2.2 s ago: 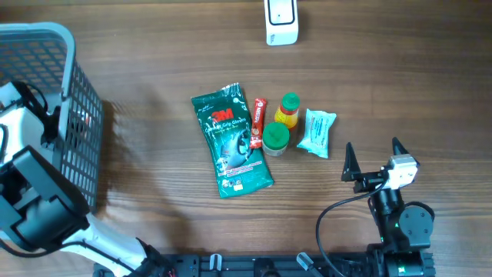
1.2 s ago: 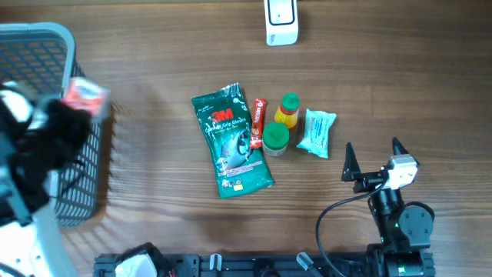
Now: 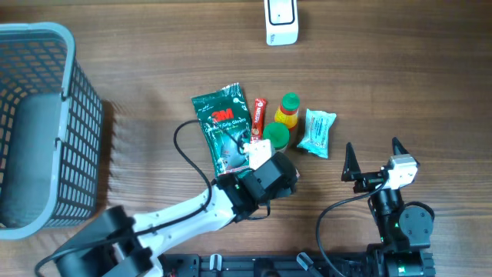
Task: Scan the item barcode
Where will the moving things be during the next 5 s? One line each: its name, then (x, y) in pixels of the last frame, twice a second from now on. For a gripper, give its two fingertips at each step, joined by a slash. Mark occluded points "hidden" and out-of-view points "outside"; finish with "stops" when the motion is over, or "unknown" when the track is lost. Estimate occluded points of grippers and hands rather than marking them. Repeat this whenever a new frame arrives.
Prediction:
small red and white packet: (283, 174) (282, 174) (282, 175) (282, 175) (282, 175) (282, 175) (282, 175) (280, 173) (266, 181) (263, 208) (264, 201)
robot's left gripper: (271, 178)/(295, 173) (185, 89)/(233, 87) (104, 186)/(155, 178) (102, 191)/(153, 182) stops
robot's right gripper: (348, 144)/(390, 138) (348, 144)/(391, 138) (348, 144)/(391, 138) (349, 143)/(388, 140) (310, 178)/(318, 169) (315, 172)/(340, 176) (300, 171)/(317, 184) (285, 175)/(298, 187) (281, 179)/(281, 179) (268, 209)/(267, 208) (266, 203)/(265, 201)

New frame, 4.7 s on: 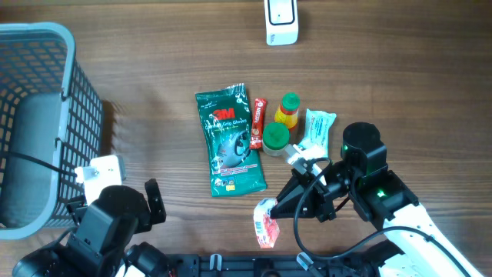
small red and white packet: (266, 223) (263, 186) (302, 89) (310, 8) hidden hidden hidden hidden hidden hidden hidden
robot's right gripper: (271, 214)/(270, 213) (272, 178)/(271, 177) (325, 78)/(325, 78) outside (298, 4)/(299, 3) (289, 2)/(289, 1) outside outside outside (444, 51)/(457, 87) (320, 119)/(343, 128)

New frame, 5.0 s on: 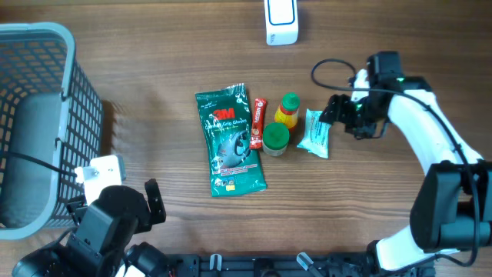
light teal wipes pack: (317, 132) (317, 133) (317, 134) (337, 149) (352, 161) (346, 164) (310, 167) (296, 167) (299, 184) (305, 163) (339, 102)
robot's right gripper: (320, 119)/(343, 128) (318, 122)/(320, 123) (304, 123)/(319, 130) (337, 147)/(356, 152) (340, 148)/(359, 154) (350, 153)/(351, 153) (303, 158)/(304, 159) (292, 155)/(292, 155) (298, 178)/(298, 178) (299, 173)/(299, 172) (342, 98)/(343, 98)

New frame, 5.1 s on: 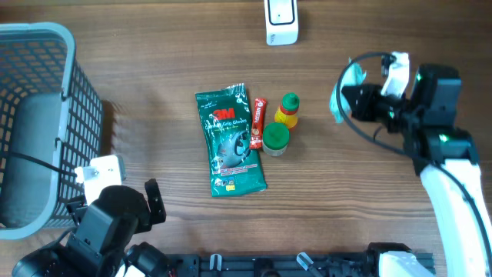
light teal wipes pack: (346, 91) hidden hidden hidden hidden (483, 102) stops
white jar with green lid: (275, 138) (275, 138) (275, 138) (275, 138) (275, 138) (275, 138) (275, 138) (275, 138) (275, 138) (275, 138) (287, 145)
robot's right gripper: (344, 89)/(345, 89) (322, 39)/(323, 39) outside outside outside (488, 96)/outside (469, 25)/outside (278, 128)/(316, 122) (253, 140)/(288, 126) (250, 133)/(283, 117) (261, 150)/(284, 139)

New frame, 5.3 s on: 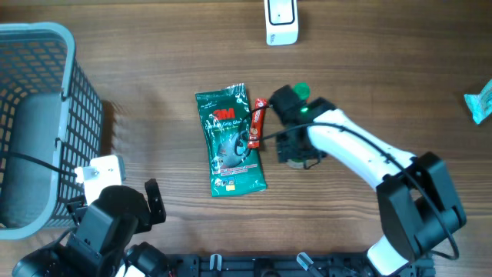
white jar with green lid: (298, 152) (307, 152) (316, 152) (318, 152) (318, 152) (322, 162) (319, 174) (300, 184) (300, 189) (339, 169) (367, 94)
robot's right gripper: (288, 155)/(312, 153) (309, 150)/(335, 152) (314, 140)/(353, 150) (303, 135)/(339, 146) (303, 145)/(331, 151) (311, 153)/(334, 161) (303, 164)/(326, 172) (280, 175)/(299, 192) (280, 180)/(299, 196) (321, 160)/(337, 179) (371, 87)/(382, 102)

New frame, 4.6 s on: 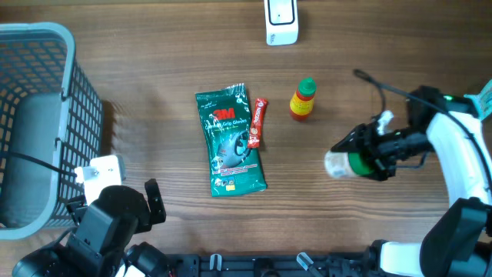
white jar with green lid: (348, 164) (371, 76) (322, 15) hidden hidden (474, 93) (485, 137) stops
robot's right gripper: (335, 149)/(348, 168) (373, 65)/(385, 76) (309, 5)/(326, 4) outside outside (478, 98)/outside (485, 117)/outside (484, 33)/outside (338, 56)/(370, 61) (284, 83)/(320, 76) (295, 86)/(315, 84)

